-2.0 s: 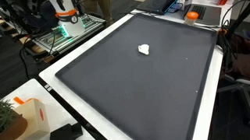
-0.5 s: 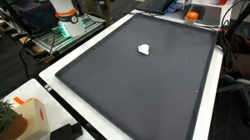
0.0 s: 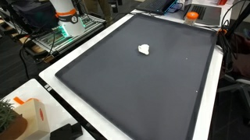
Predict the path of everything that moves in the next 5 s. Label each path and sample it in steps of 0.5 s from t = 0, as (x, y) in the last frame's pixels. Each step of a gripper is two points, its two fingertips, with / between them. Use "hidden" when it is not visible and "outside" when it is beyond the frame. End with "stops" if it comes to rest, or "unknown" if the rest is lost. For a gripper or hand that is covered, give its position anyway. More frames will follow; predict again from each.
gripper: (116, 13)/(120, 6) (121, 23)/(130, 17) (122, 28)/(133, 23) (130, 31)/(139, 23) (130, 40)/(139, 32) (134, 46)/(142, 38) (138, 52)/(144, 46) (140, 53)/(146, 48) (139, 46)/(148, 40) (138, 49)/(146, 43) (142, 49)/(145, 46)

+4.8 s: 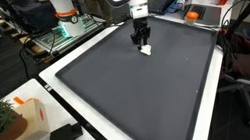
gripper: (140, 49)/(145, 46) (144, 48)/(145, 47) (143, 48)/(144, 47) (137, 43)/(144, 40) (133, 32)/(143, 26) (133, 28)/(143, 23) (134, 27)/(144, 22) (138, 25)/(147, 20) (147, 31)/(156, 26) (148, 32)/(157, 27) (149, 35)/(158, 31)

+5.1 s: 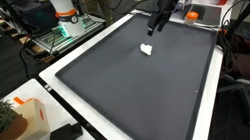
gripper: (150, 36)/(158, 32) (152, 39)/(160, 35) (148, 43)/(158, 37) (146, 48)/(157, 42) (147, 49)/(158, 44) (143, 50)/(156, 45) (144, 51)/(157, 47) (142, 56)/(155, 52) (138, 54)/(151, 50) (142, 52)/(155, 47) (144, 52)/(157, 46)

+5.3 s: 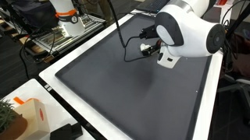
gripper: (144, 52)/(156, 46) (145, 52)/(158, 46) (151, 54)/(164, 48) (142, 44)/(155, 40) (135, 38)/(149, 34) (132, 41)/(145, 36) (132, 37)/(145, 31) (129, 32)/(142, 27) (136, 35)/(149, 29) (138, 37)/(152, 29) (135, 37)/(148, 28)

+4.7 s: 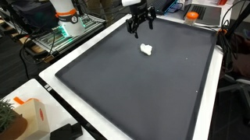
gripper: (137, 38)/(150, 29) (135, 36)/(147, 27) (134, 31)/(145, 21) (132, 31)/(143, 22) (121, 33)/(135, 25) (123, 27)/(137, 25) (135, 30)/(147, 30) (137, 32)/(149, 32) (138, 33)/(149, 34) (141, 35)/(152, 38) (144, 43)/(153, 46)

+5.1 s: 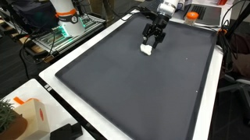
gripper: (145, 45)/(154, 48) (143, 47)/(149, 50) (143, 49)/(145, 50) (143, 51)/(144, 51) (141, 51)/(142, 51) (134, 51)/(143, 51) (132, 46)/(147, 46) (128, 46)/(142, 47) (134, 47)/(147, 46) (143, 31)/(157, 26) (146, 4)/(159, 4)

